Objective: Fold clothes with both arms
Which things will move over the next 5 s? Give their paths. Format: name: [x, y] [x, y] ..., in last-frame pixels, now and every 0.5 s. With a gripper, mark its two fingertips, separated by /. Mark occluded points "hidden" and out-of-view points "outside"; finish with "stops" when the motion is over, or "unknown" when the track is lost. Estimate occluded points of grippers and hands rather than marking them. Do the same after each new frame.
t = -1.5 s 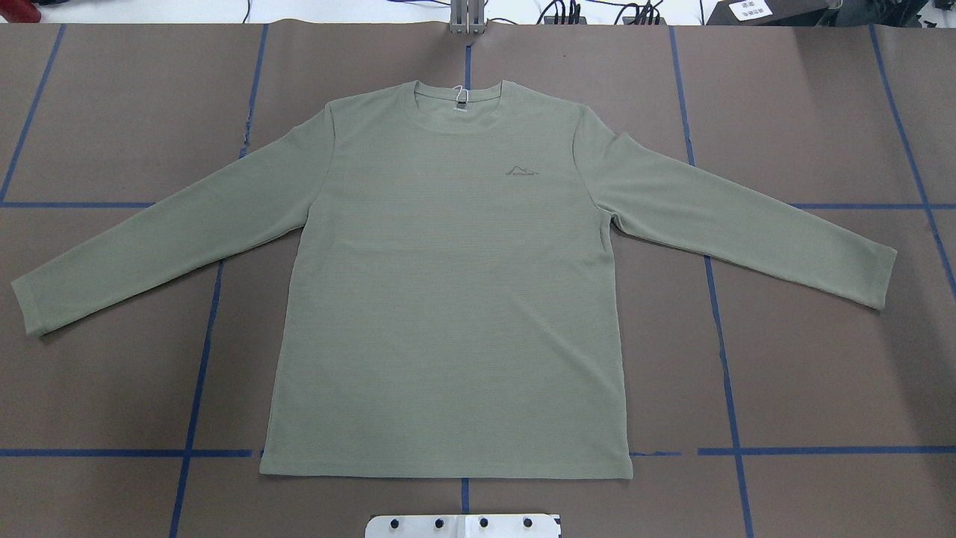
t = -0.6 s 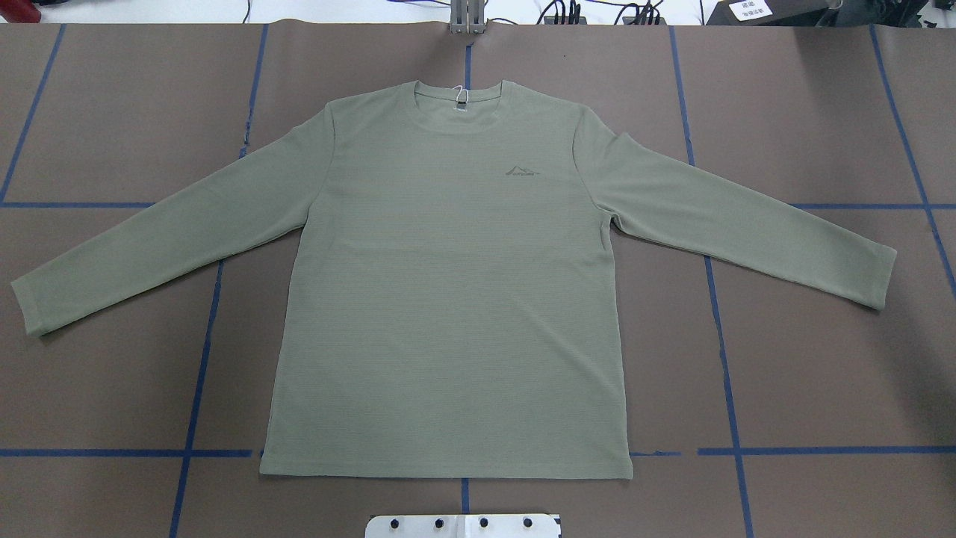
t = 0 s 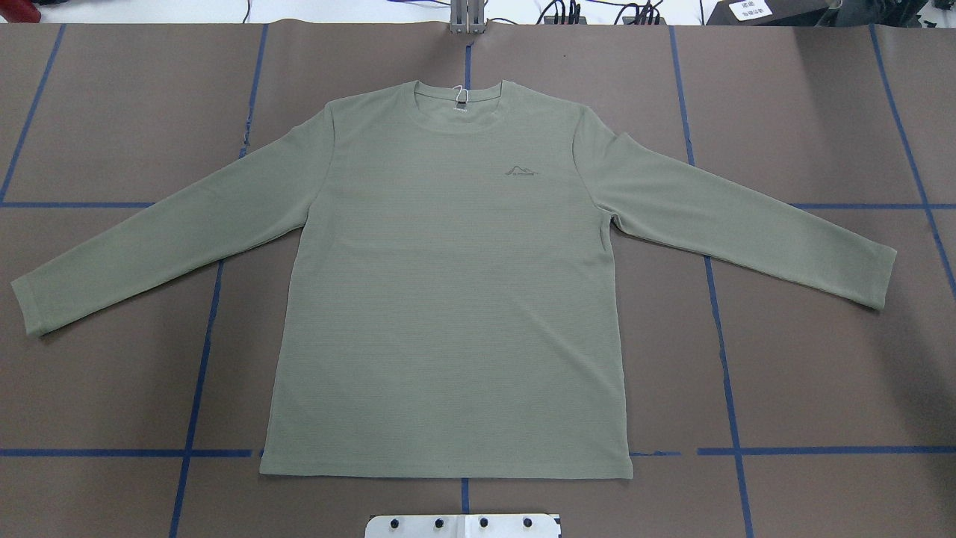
robot's right gripper: outside [906, 214]/[953, 215] [875, 242]/[915, 243] [872, 249]/[910, 250] [868, 251]/[904, 252] [869, 253]/[902, 254] [870, 254]/[899, 254] [874, 254]/[891, 254] [873, 241]/[874, 241] [856, 204]/[858, 204] [769, 116]/[771, 117]

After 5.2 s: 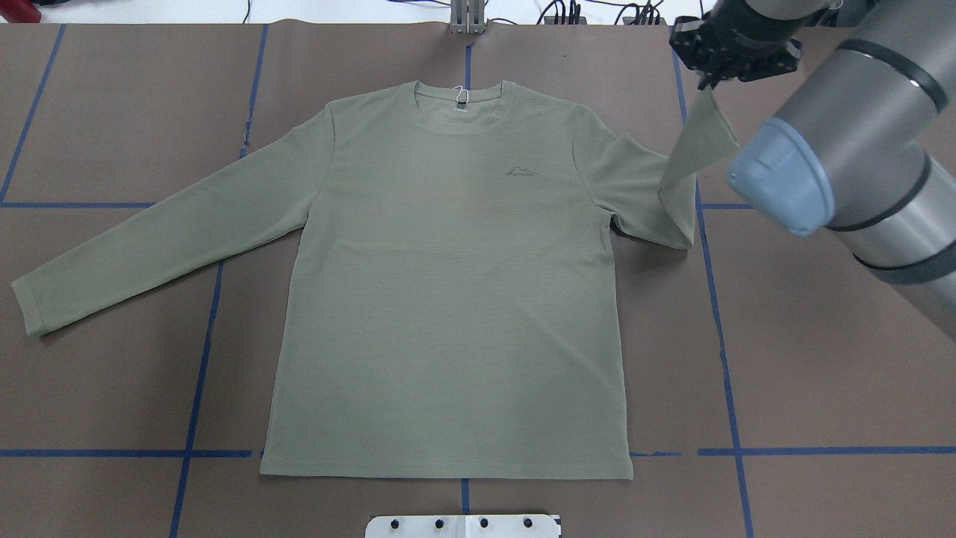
green long-sleeve shirt: [433, 273] [422, 276] [417, 280] stops
robot's left gripper: outside outside outside outside outside outside outside outside/[2, 172] outside/[38, 246] [1, 271]/[40, 310] outside/[19, 333]
robot's right gripper: [697, 81]/[698, 82] [507, 28]/[508, 29] [403, 79]/[404, 79] [366, 135]/[368, 135] [353, 132]/[367, 138] [345, 74]/[401, 96] [442, 10]/[510, 19] [656, 17]/[723, 6] [821, 64]/[885, 50] [855, 94]/[920, 80] [865, 106]/[930, 92]

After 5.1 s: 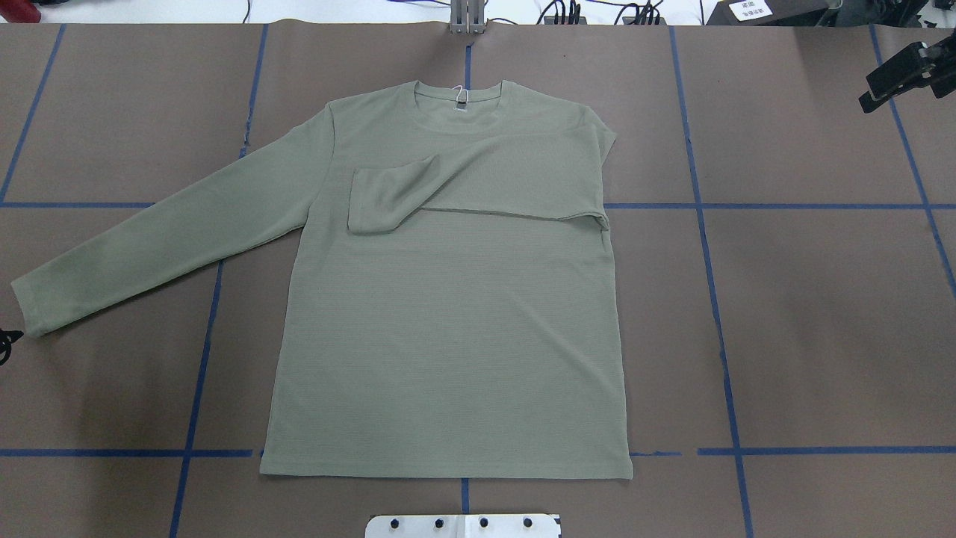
green long-sleeve shirt: [415, 282] [415, 282] [415, 282] [415, 282] [415, 282] [415, 282] [416, 282] [419, 281] [426, 280] [438, 281] [449, 285]
robot's left gripper: outside/[19, 335] outside/[23, 340] [12, 307]/[41, 351] [26, 310]/[52, 351] [34, 312]/[54, 345] [37, 316]/[52, 341] [45, 331]/[45, 332] [44, 271]/[45, 272] [93, 126]/[94, 128] [234, 68]/[236, 68] [430, 108]/[431, 108]
robot's right gripper: [865, 106]/[931, 93] [866, 107]/[931, 93] [867, 109]/[932, 95] [868, 110]/[933, 96] [867, 110]/[932, 96] [866, 109]/[932, 95] [866, 109]/[932, 95] [868, 113]/[933, 99] [896, 127]/outside [931, 136]/outside [942, 140]/outside

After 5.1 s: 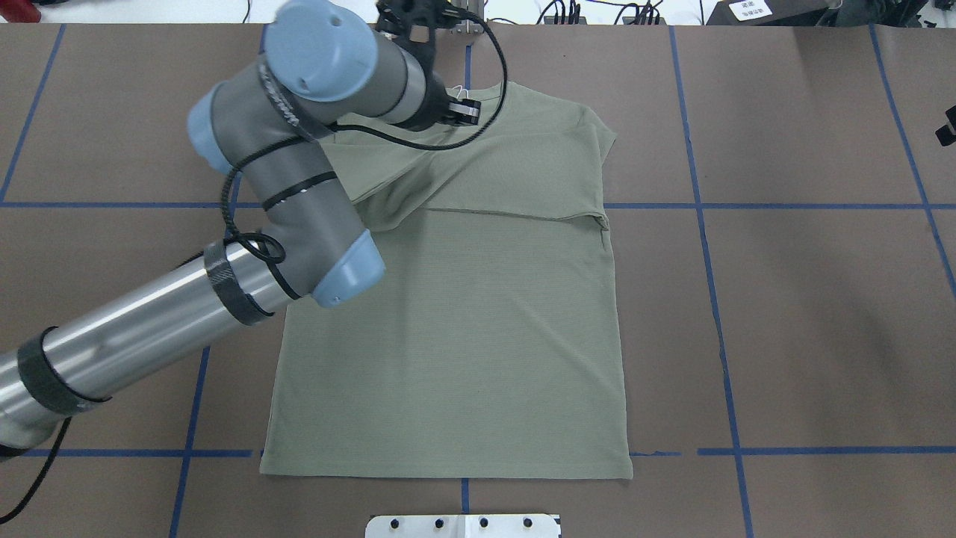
robot's left gripper: [464, 121]/[465, 121] [556, 185]/[558, 185] [573, 216]/[594, 224] [499, 187]/[549, 208] [359, 108]/[405, 136] [226, 58]/[267, 93] [190, 58]/[230, 94] stops
robot's right gripper: [943, 139]/outside [951, 139]/outside [954, 137]/outside [932, 129]/outside [777, 126]/[839, 116] [618, 162]/[673, 156] [540, 191]/[584, 187] [527, 208]/[559, 204] [532, 214]/[556, 210] stops

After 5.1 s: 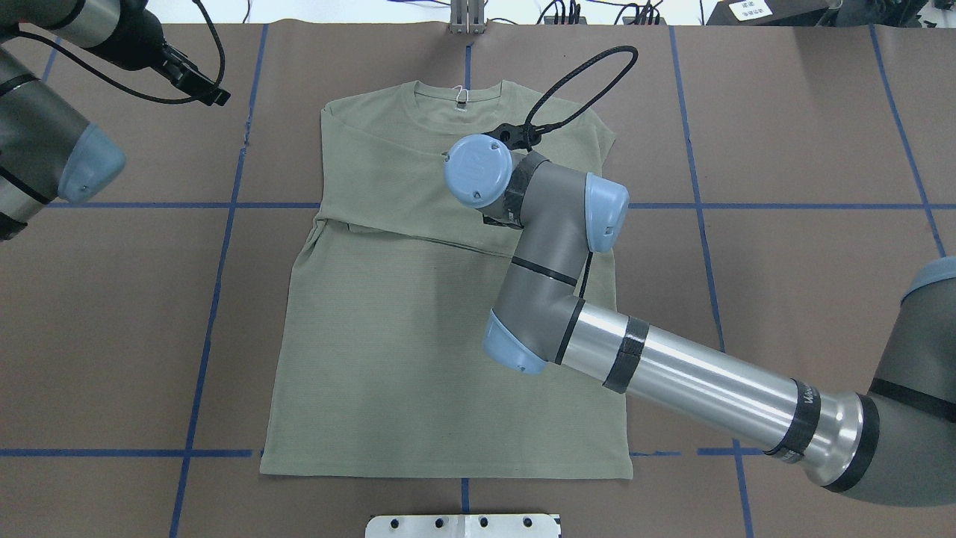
robot's left gripper: [187, 64]/[226, 99] [185, 65]/[224, 101] [185, 67]/[223, 102] [185, 67]/[223, 102] [185, 65]/[224, 101] [186, 65]/[224, 101] [187, 73]/[229, 107] [194, 140]/[241, 165] [226, 265]/[279, 272] [259, 376]/[306, 367] [263, 439]/[298, 427]
robot's right gripper: [528, 220]/[551, 217] [533, 222]/[551, 219] [546, 217]/[546, 217] [582, 216]/[582, 216] [610, 220]/[610, 219] [603, 214]/[612, 211] [573, 215]/[622, 201] [590, 240]/[653, 239] [582, 311]/[647, 326] [603, 374]/[657, 395] [610, 380]/[664, 401]

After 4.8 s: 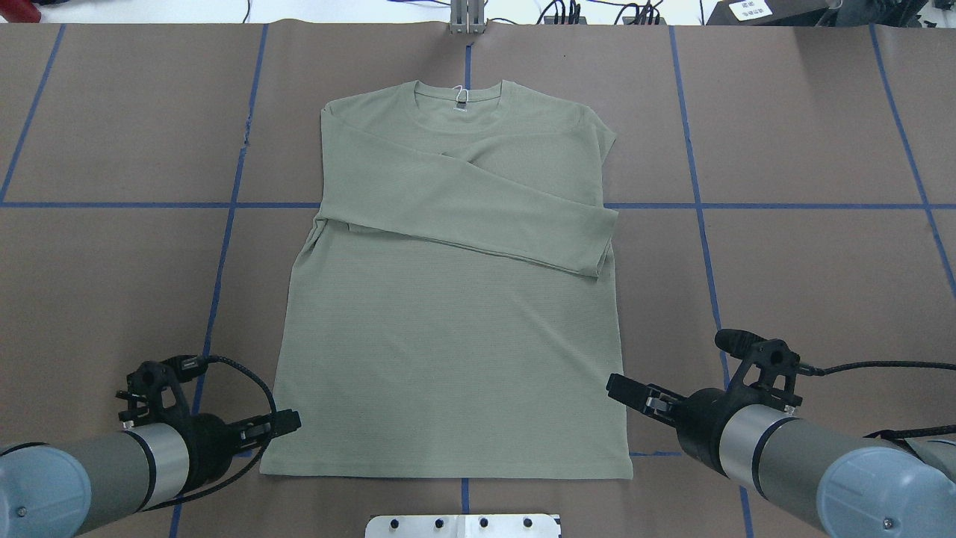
robot's left gripper: [264, 425]/[299, 414] [260, 446]/[295, 435] [259, 456]/[294, 446] [265, 457]/[296, 449] [283, 452]/[285, 452] [288, 446]/[291, 445] [300, 445]/[302, 444] stops
robot's right gripper: [610, 381]/[664, 401] [609, 379]/[663, 400] [609, 379]/[663, 400] [609, 379]/[663, 400] [608, 381]/[662, 401] [605, 414]/[653, 440] [601, 441]/[644, 466] [603, 447]/[645, 469] [604, 452]/[643, 473] stops

